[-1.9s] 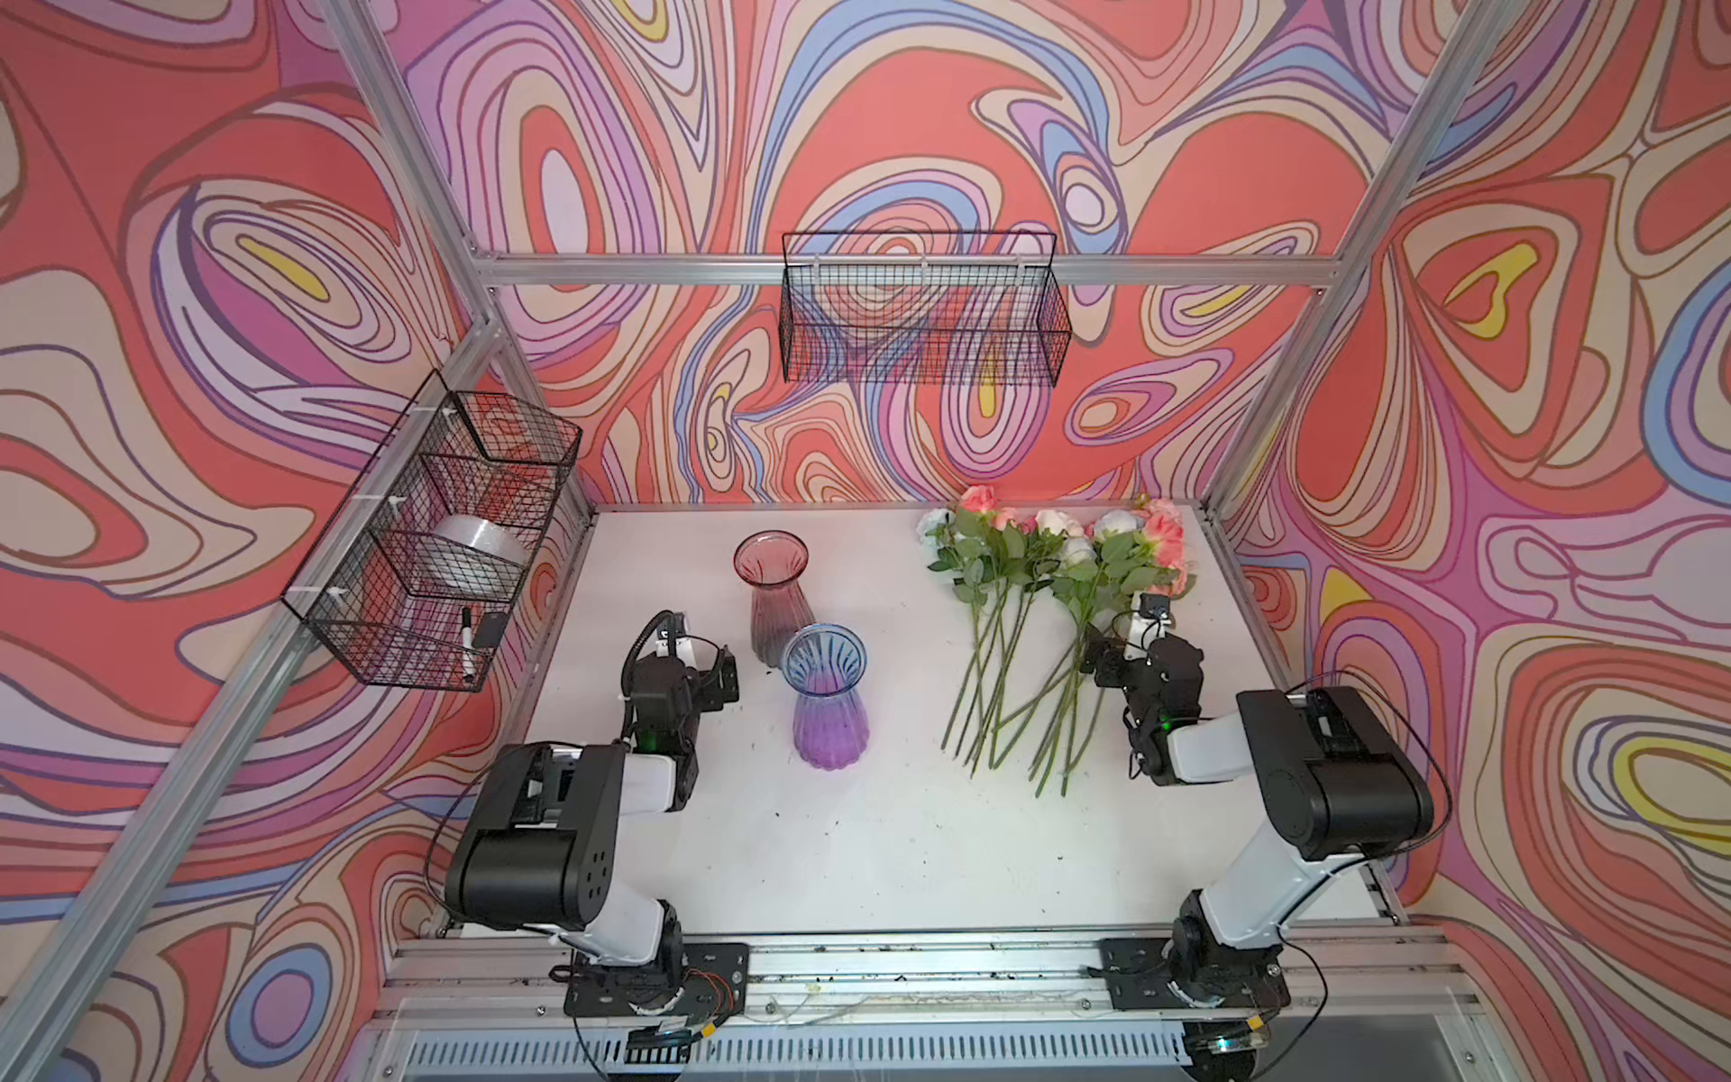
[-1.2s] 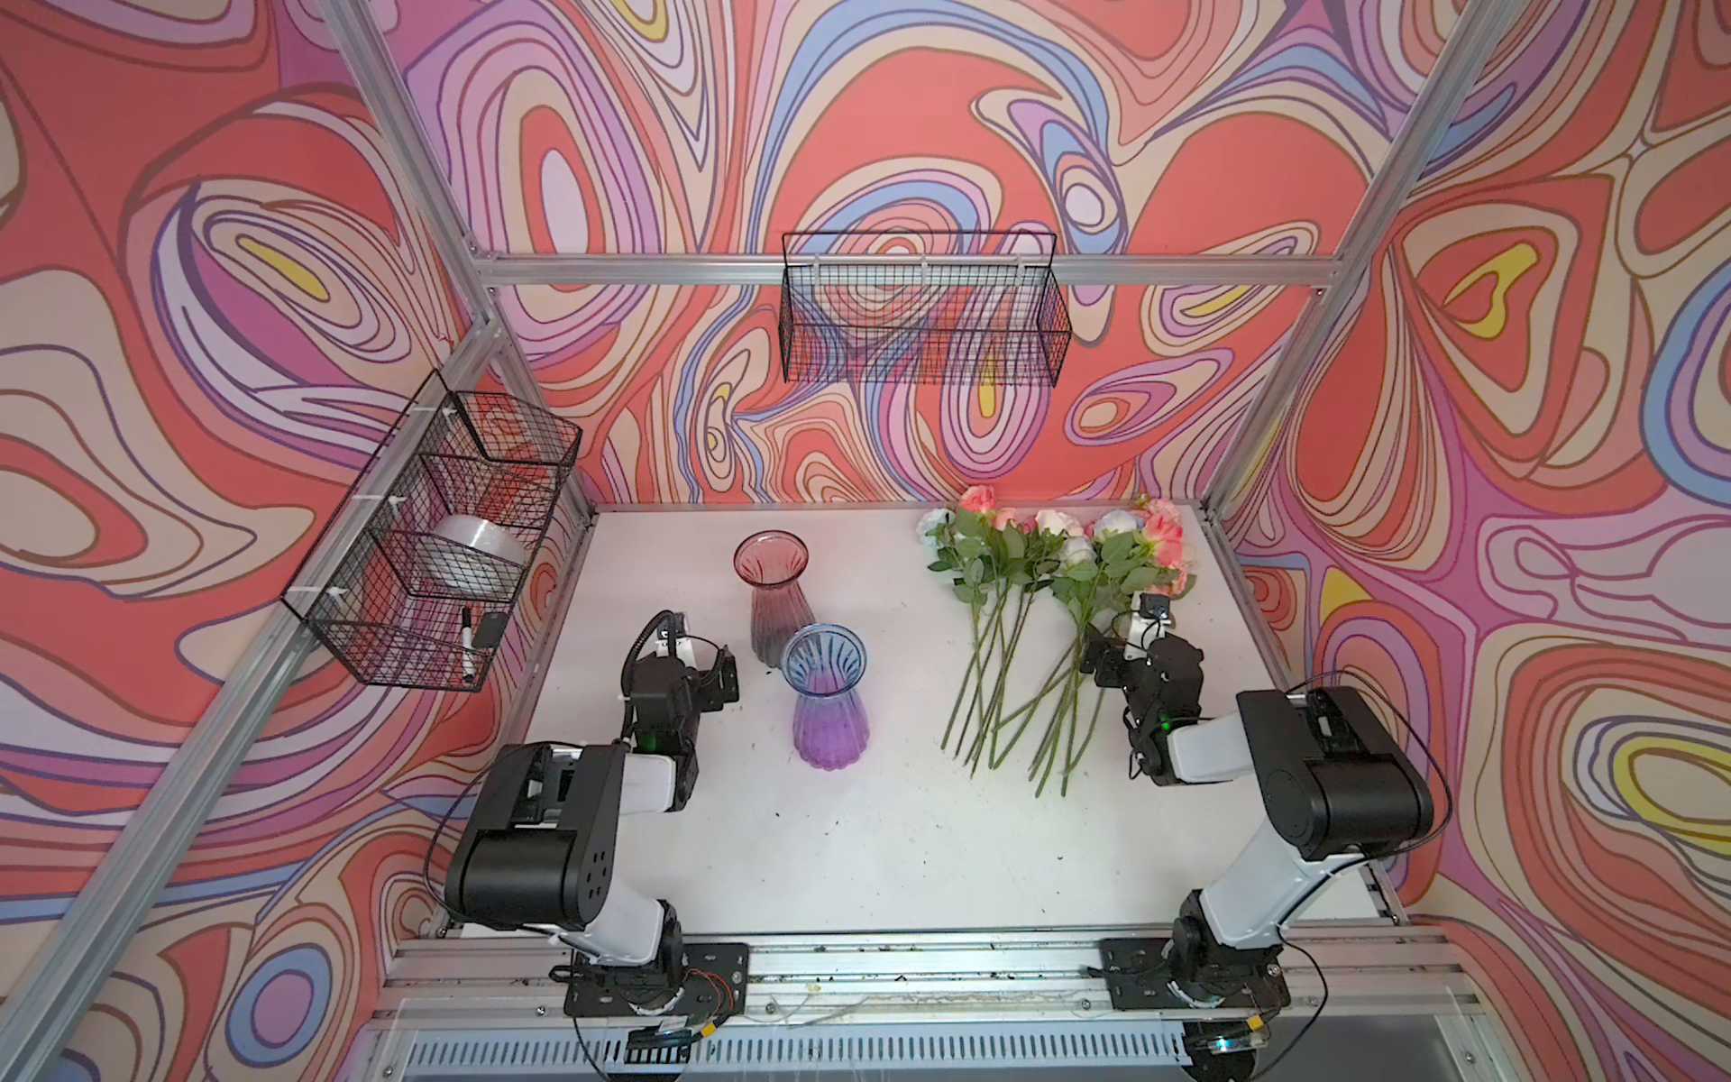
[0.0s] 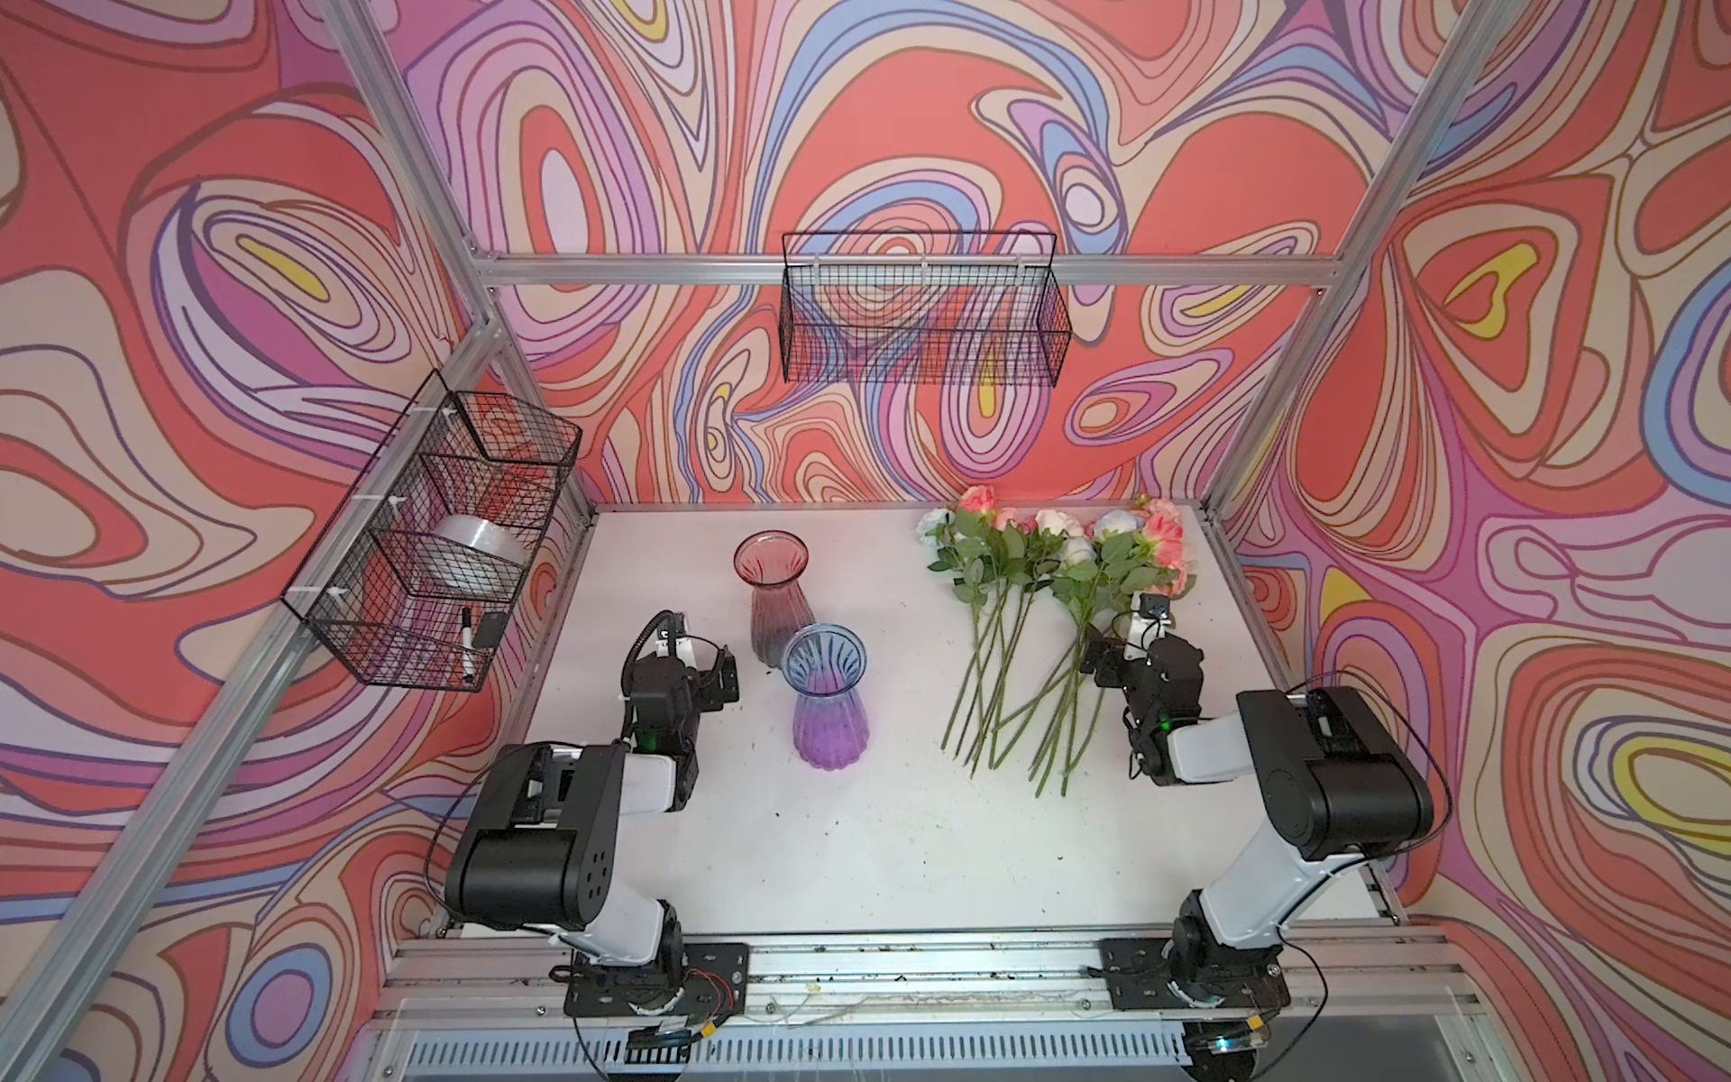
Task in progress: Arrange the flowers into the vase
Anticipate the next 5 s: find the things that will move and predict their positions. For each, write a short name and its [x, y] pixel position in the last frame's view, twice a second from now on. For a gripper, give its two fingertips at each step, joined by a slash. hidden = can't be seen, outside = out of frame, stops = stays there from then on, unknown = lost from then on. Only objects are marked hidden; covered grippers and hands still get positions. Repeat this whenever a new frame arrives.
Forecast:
purple and blue glass vase: [828, 695] [828, 695] [828, 695] [828, 695] [828, 695] [828, 695] [828, 695] [825, 692] [885, 645] [901, 627] [901, 625]
robot's left gripper: [659, 654]/[725, 650] [659, 654]/[725, 650] [657, 610]/[732, 613] [563, 633]/[640, 595] [626, 581]/[696, 547] [669, 602]/[727, 571] [676, 604]/[731, 573] [676, 604]/[731, 573] [684, 602]/[738, 572] [694, 597]/[746, 570] [713, 587]/[763, 566]
robot's right gripper: [1088, 626]/[1147, 630] [1088, 626]/[1147, 630] [1118, 561]/[1183, 571] [1124, 529]/[1145, 542] [906, 591]/[933, 595] [838, 638]/[868, 636] [848, 652]/[862, 650] [851, 646]/[853, 646] [920, 601]/[922, 601] [932, 584]/[934, 584] [923, 586]/[940, 588]

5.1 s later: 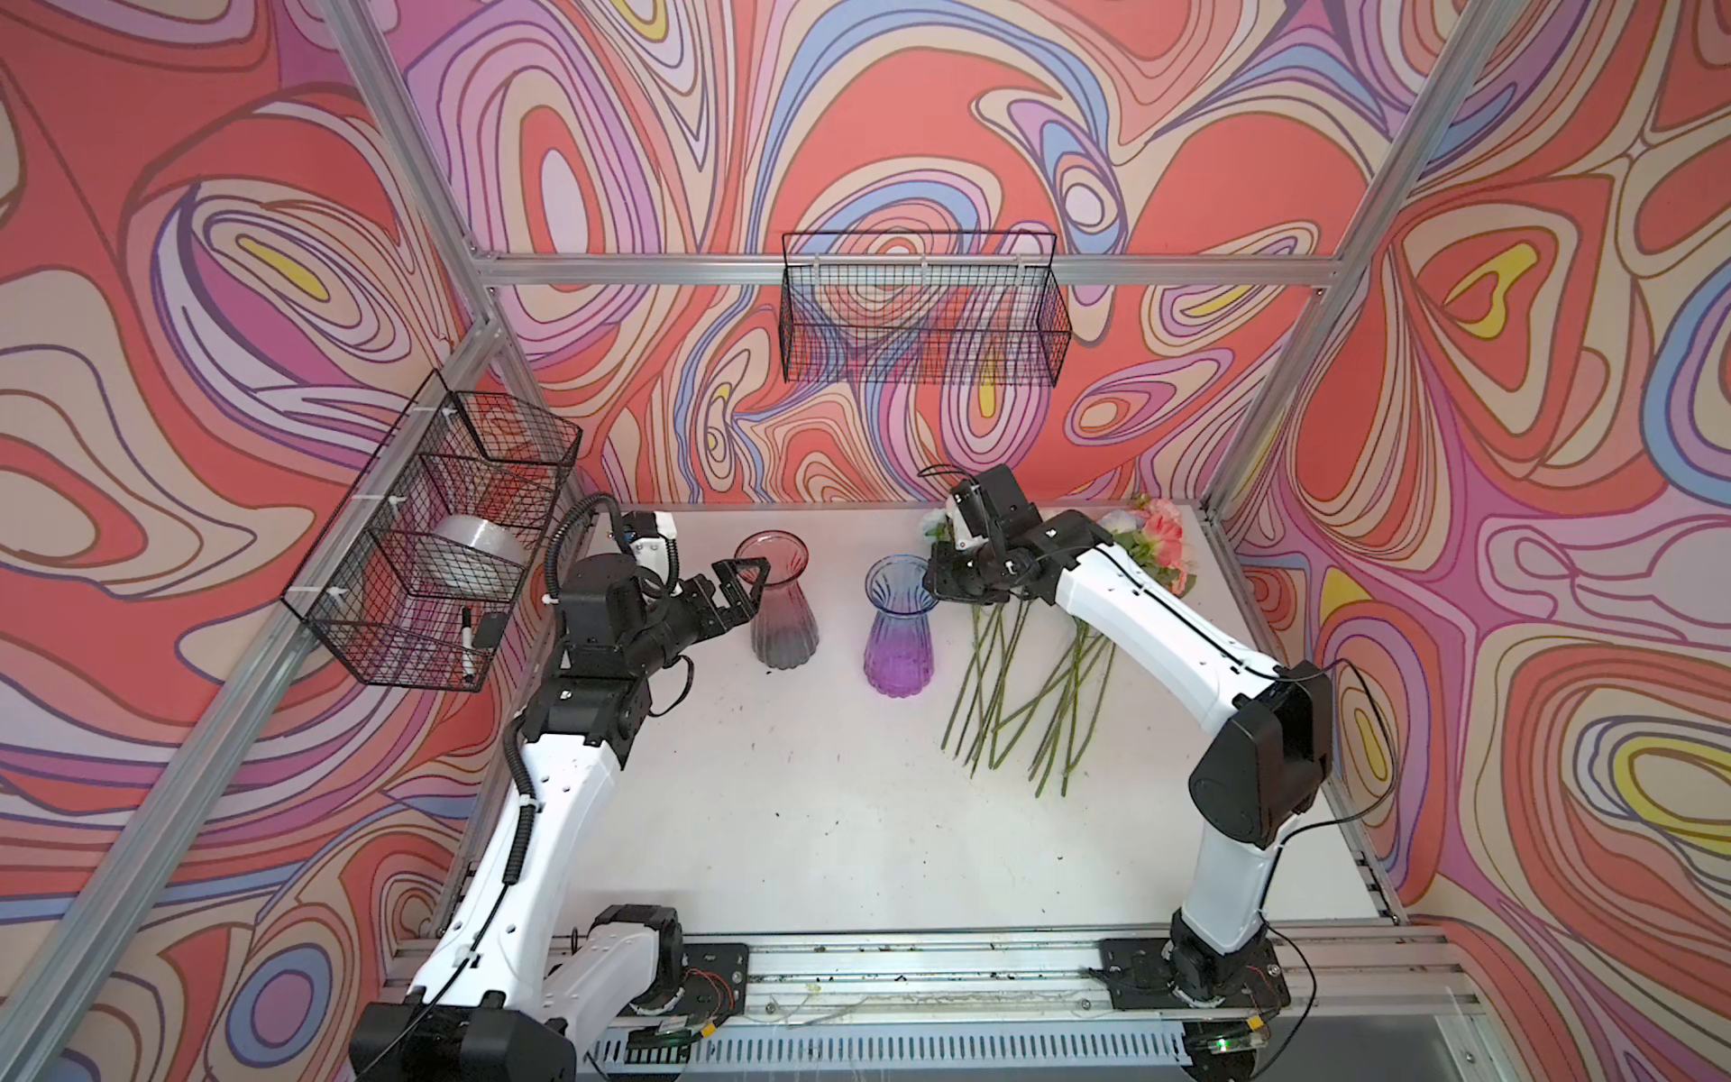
coral rose: [987, 606] [987, 606] [987, 606] [987, 606] [987, 606] [987, 606] [988, 599] [1004, 580] [1042, 572] [1091, 558] [1115, 497]
robot's left gripper: [715, 585]/[765, 565] [729, 528]/[778, 516] [834, 553]/[880, 551] [834, 562]/[878, 566] [842, 565]/[882, 566] stops
robot's right gripper: [925, 582]/[944, 584] [1008, 532]/[1020, 534] [1019, 569]/[1032, 572] [1006, 594]/[1012, 595] [997, 609]/[1004, 609] [998, 618]/[1002, 619] [999, 622]/[999, 622] [1018, 576]/[1018, 576] [1038, 608]/[1038, 608] [1079, 601]/[1079, 601] [1104, 558]/[1104, 558]

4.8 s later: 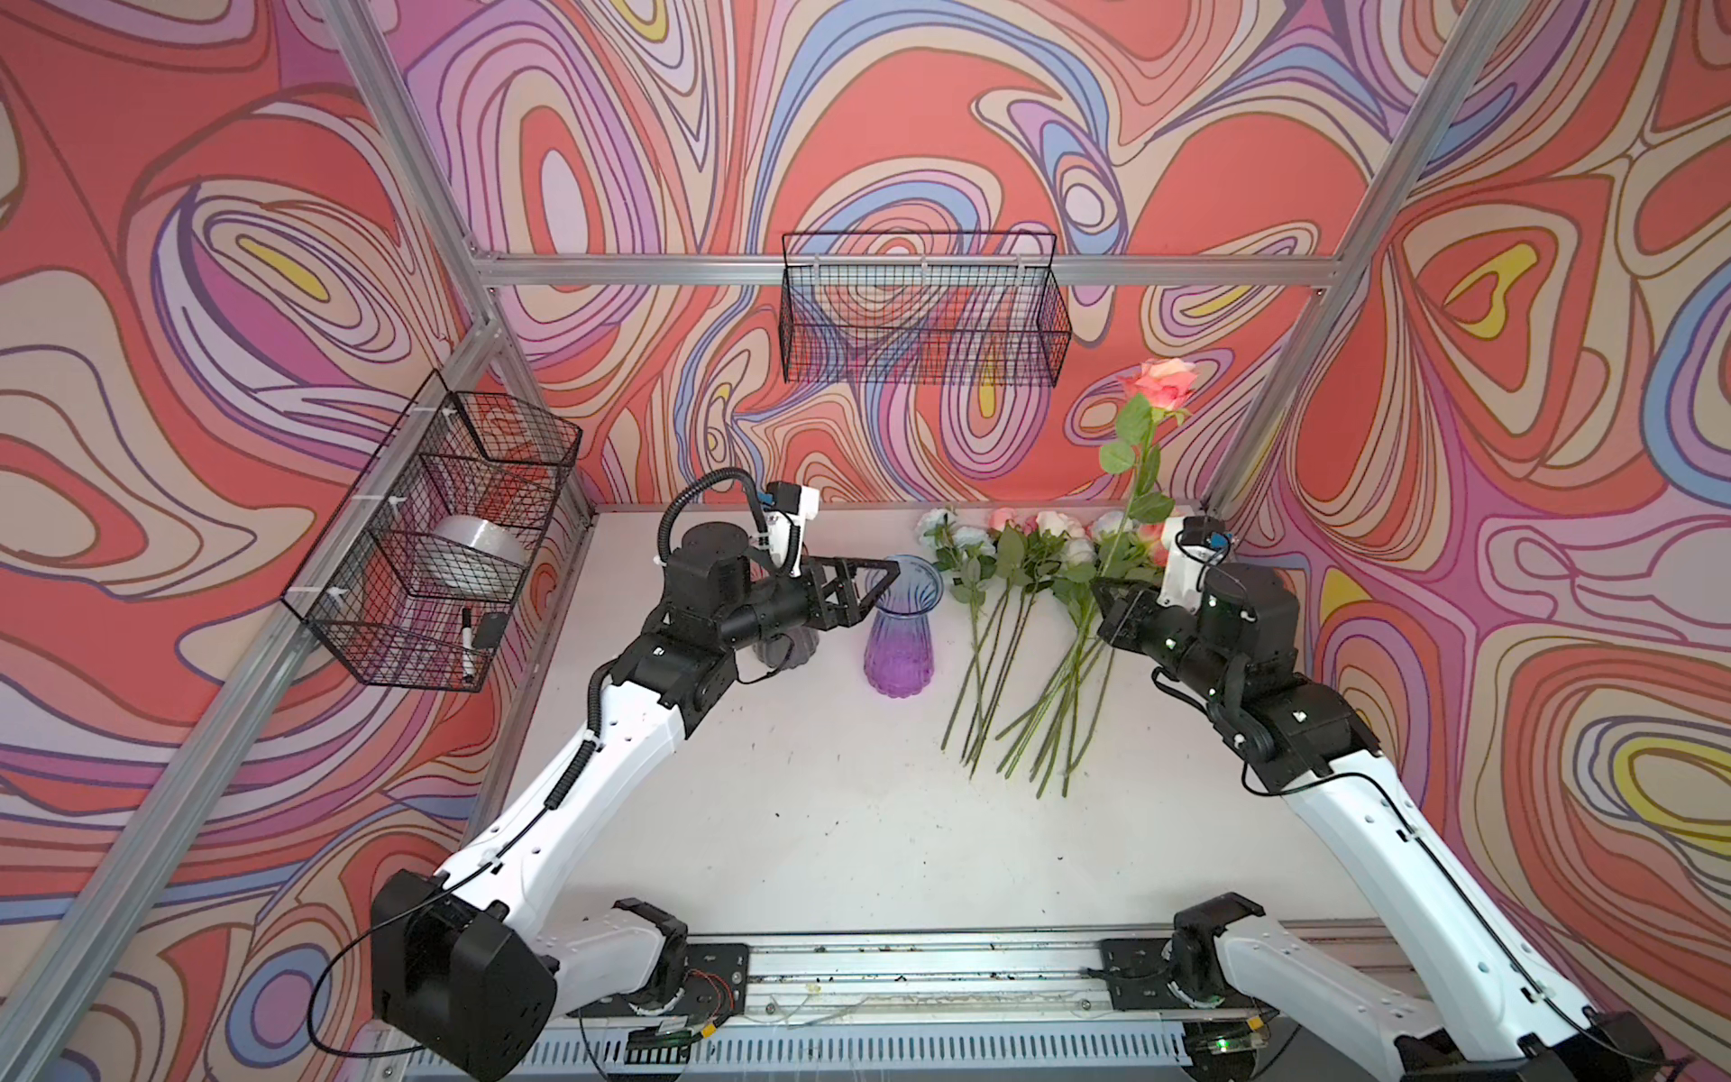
coral rose: [1114, 541] [1117, 446] [1048, 401] [989, 332] [936, 411] [903, 481] [876, 495] [852, 506] stops
robot's left gripper: [858, 566]/[897, 570] [842, 560]/[886, 568] [828, 556]/[875, 565] [822, 555]/[870, 565] [819, 553]/[867, 562] [815, 552]/[865, 560] [808, 550]/[861, 558] [807, 549]/[858, 558] [837, 559]/[876, 565] [891, 584]/[922, 597] [892, 585]/[923, 597]
robot's right gripper: [1096, 583]/[1096, 583] [1096, 516]/[1096, 516] [1015, 488]/[1015, 488] [986, 387]/[986, 387] [936, 468]/[936, 468] [907, 535]/[908, 535] [907, 544]/[916, 542] [967, 526]/[974, 526] [1025, 612]/[1033, 614] stops

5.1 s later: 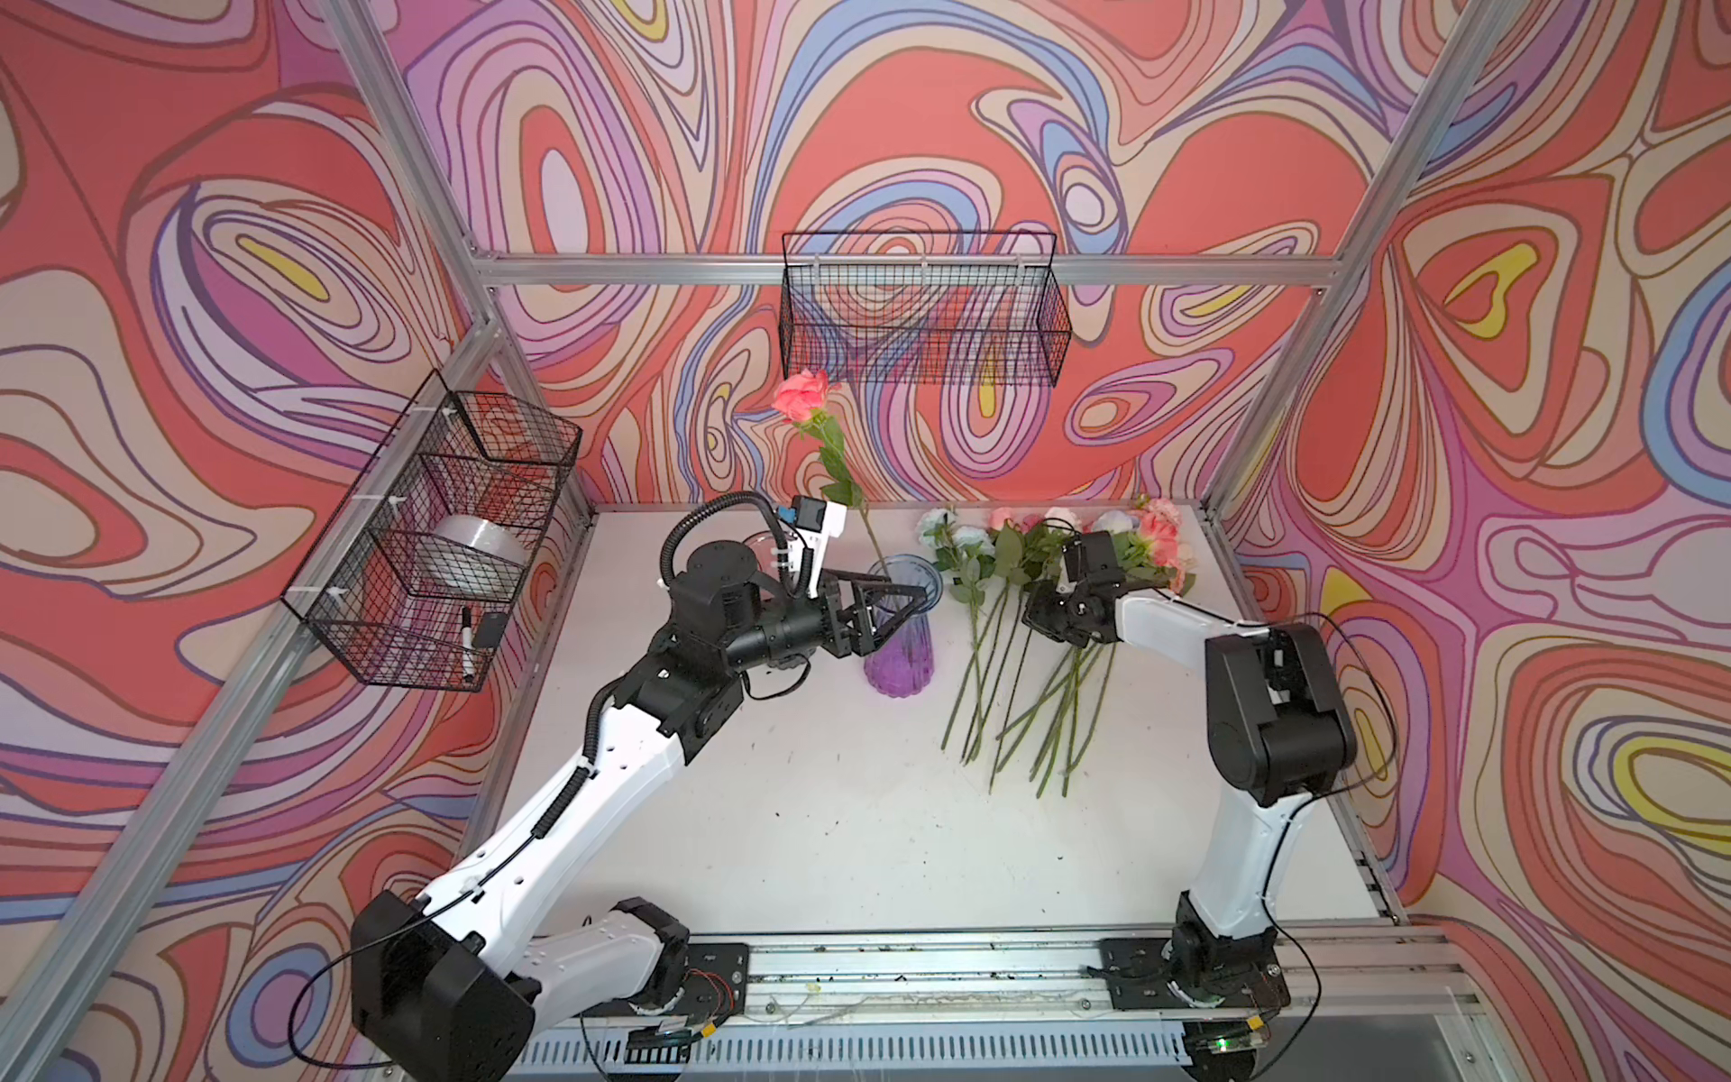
white rose: [1033, 625] [1047, 549] [1041, 530] [1039, 490] [1037, 376] [969, 340] [935, 406] [901, 473] [917, 495] stops
robot's left gripper: [892, 585]/[923, 597] [909, 597]/[939, 609] [918, 606]/[950, 623] [888, 585]/[928, 607] [849, 570]/[896, 589] [798, 554]/[847, 562] [797, 551]/[844, 558] [808, 555]/[854, 561] stops
robot's right gripper: [1029, 619]/[1029, 619] [1038, 552]/[1038, 552] [1020, 536]/[1020, 536] [1012, 510]/[1012, 510] [997, 417]/[997, 417] [944, 378]/[944, 378] [899, 489]/[899, 489] [899, 521]/[909, 519] [931, 513]/[947, 514] [972, 551]/[998, 556] [982, 581]/[1011, 585]

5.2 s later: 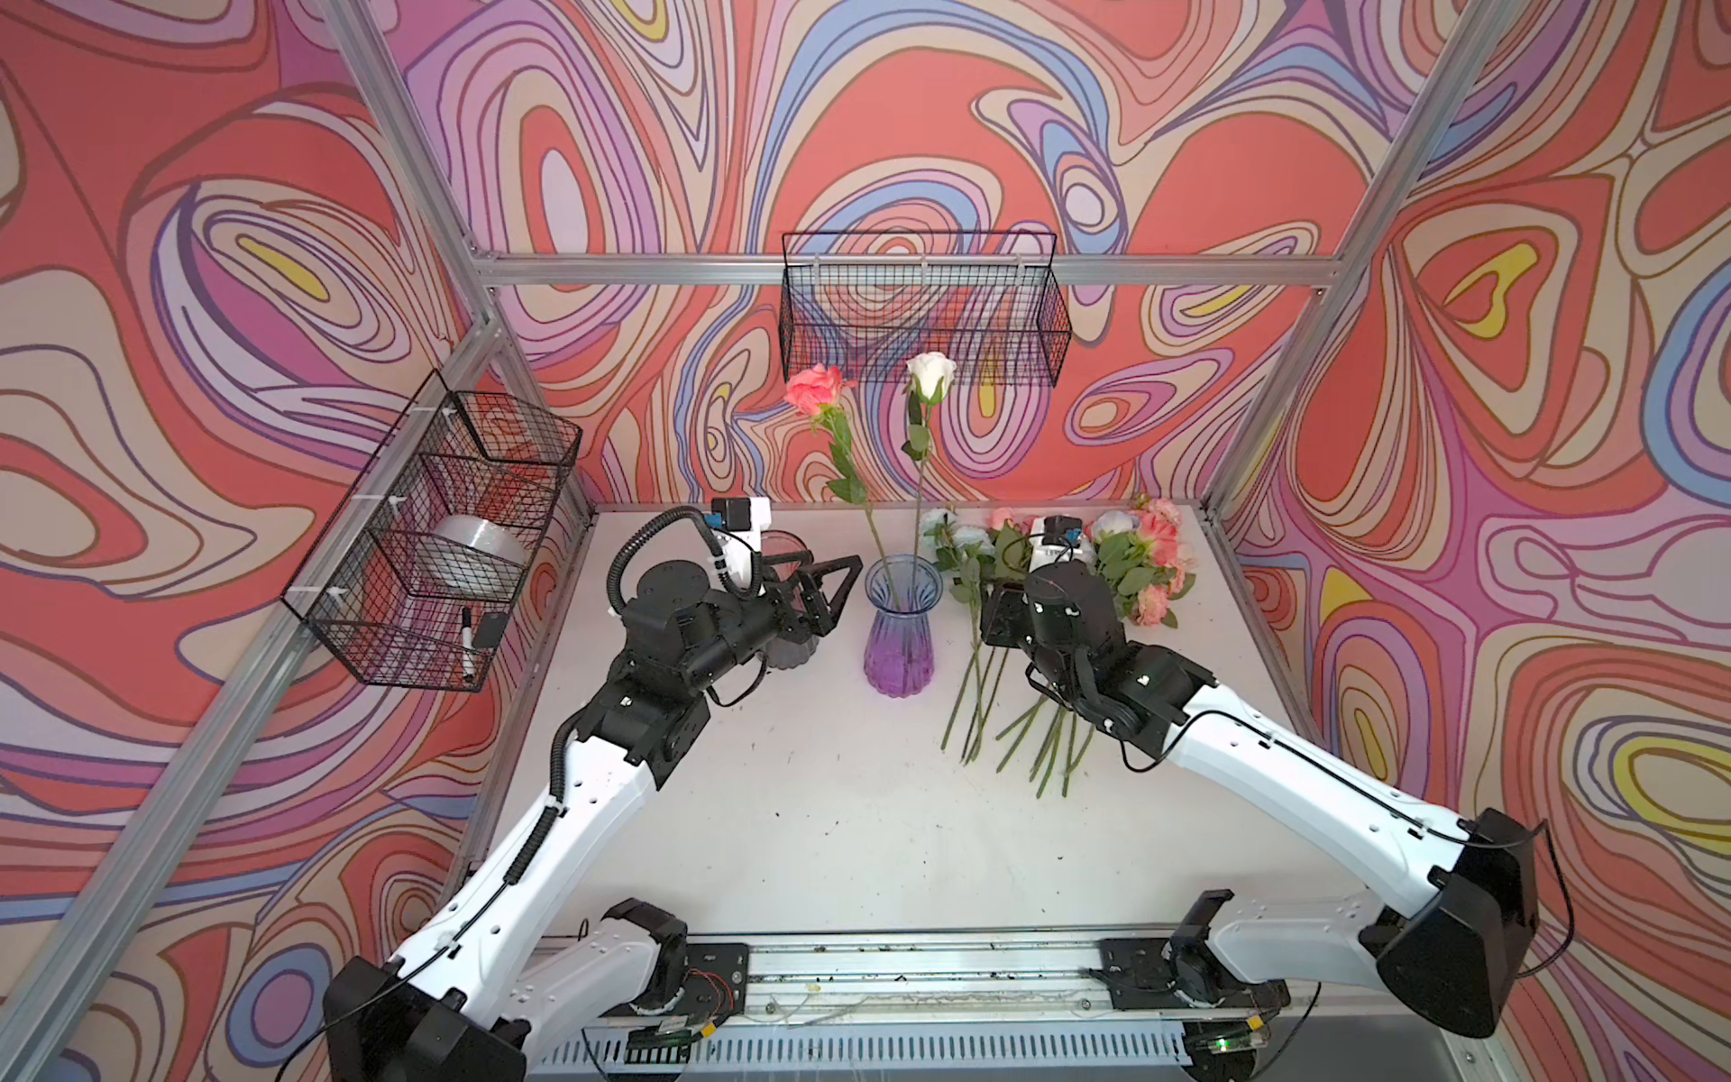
light pink rose: [993, 617] [993, 617] [993, 617] [993, 617] [993, 614] [997, 597] [1016, 573] [1022, 568] [1033, 555] [1068, 587] [1024, 575]
robot's left gripper: [814, 556]/[858, 563] [814, 558]/[858, 564] [813, 560]/[854, 560] [825, 568]/[863, 566] [826, 568]/[864, 567] [826, 568]/[863, 567] [826, 568]/[864, 567] [826, 567]/[864, 567] [825, 566]/[864, 568] [882, 586]/[919, 601] [964, 655]/[988, 678]
robot's right gripper: [983, 580]/[1013, 584] [1044, 562]/[1070, 570] [1057, 605]/[1074, 612] [1002, 614]/[1016, 621] [991, 614]/[996, 616] [1003, 590]/[1003, 590] [1023, 574]/[1023, 574] [1028, 570]/[1028, 570] [1036, 554]/[1036, 554] [1064, 594]/[1064, 594] [1018, 584]/[1018, 584]

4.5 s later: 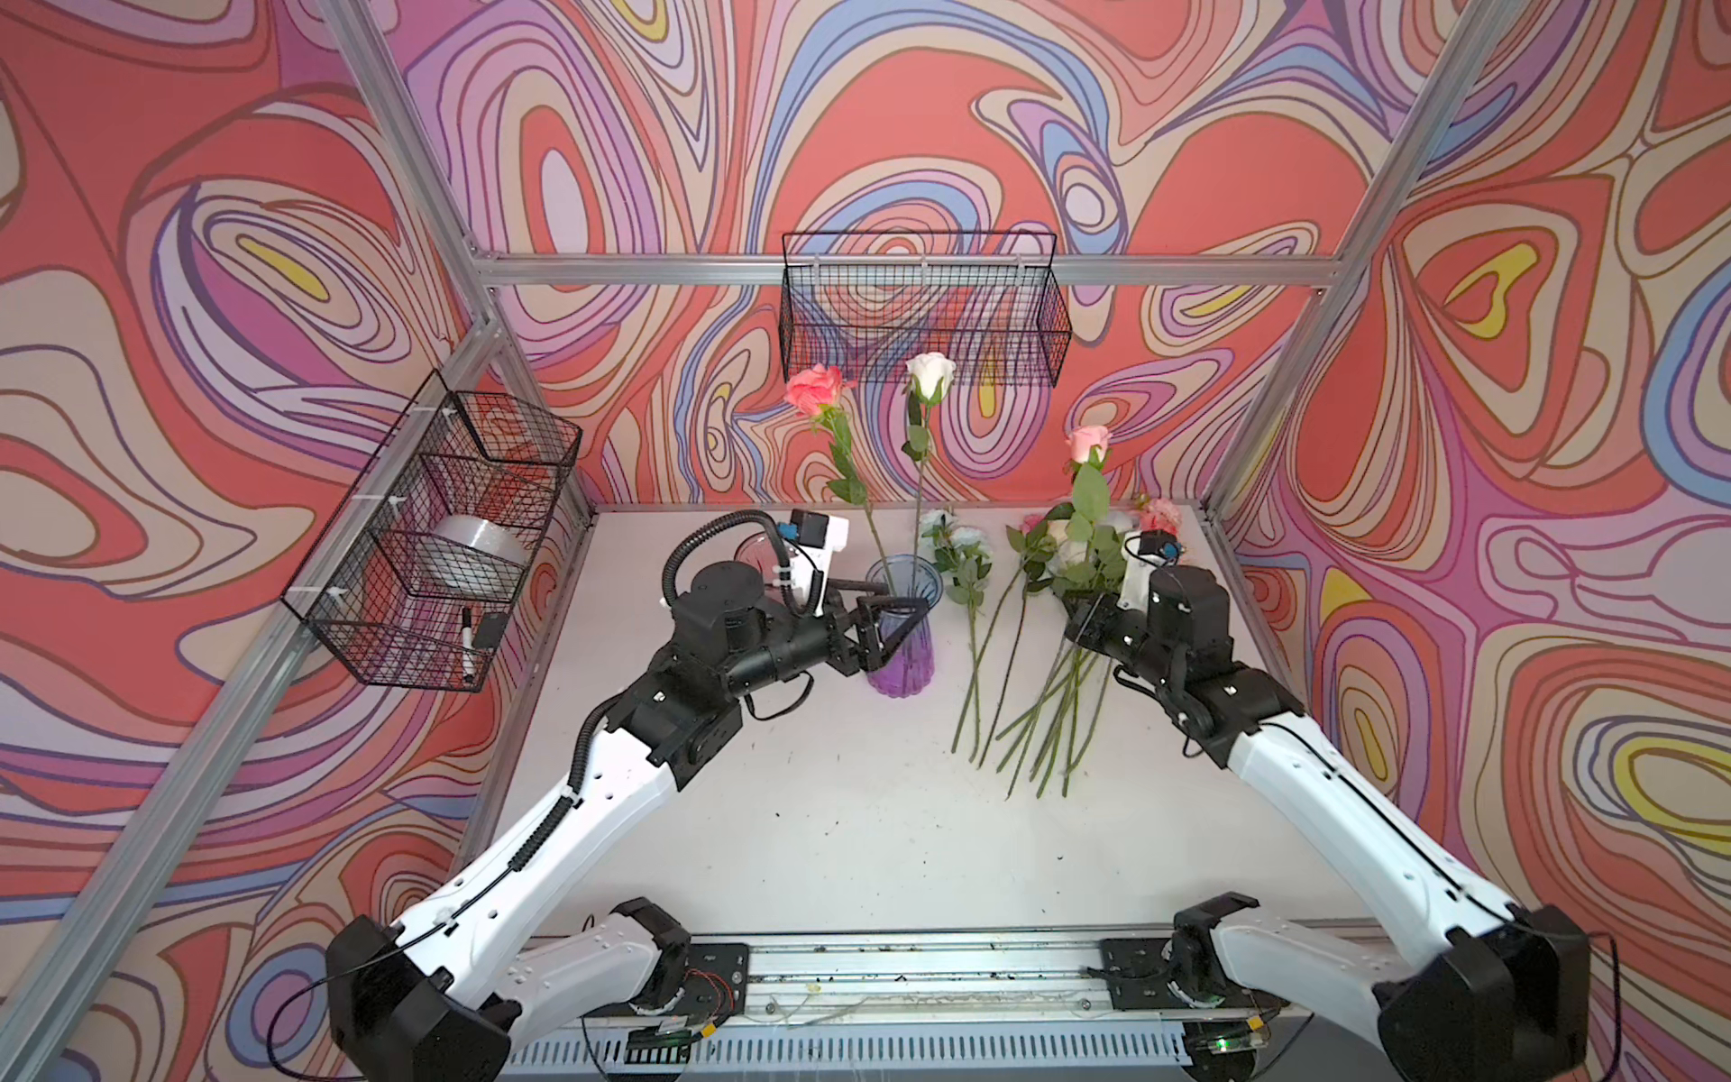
light pink rose: [1068, 587] [1024, 575] [981, 562] [968, 560] [959, 564] [936, 546] [889, 349] [956, 377] [933, 449] [898, 499] [883, 500]
robot's left gripper: [882, 586]/[919, 601] [964, 655]/[988, 678] [978, 672]/[990, 682] [953, 649]/[981, 675] [965, 657]/[981, 668] [959, 653]/[960, 654] [927, 458]/[929, 459] [954, 457]/[957, 458] [930, 522]/[936, 525] [898, 527]/[930, 541] [839, 545]/[881, 562]
robot's right gripper: [1064, 594]/[1064, 594] [1018, 584]/[1018, 584] [964, 594]/[964, 594] [966, 592]/[966, 592] [959, 593]/[959, 593] [946, 593]/[956, 591] [1036, 579]/[1056, 579] [1051, 605]/[1077, 605] [1038, 610]/[1065, 610] [1029, 602]/[1055, 601] [1006, 602]/[1031, 603]

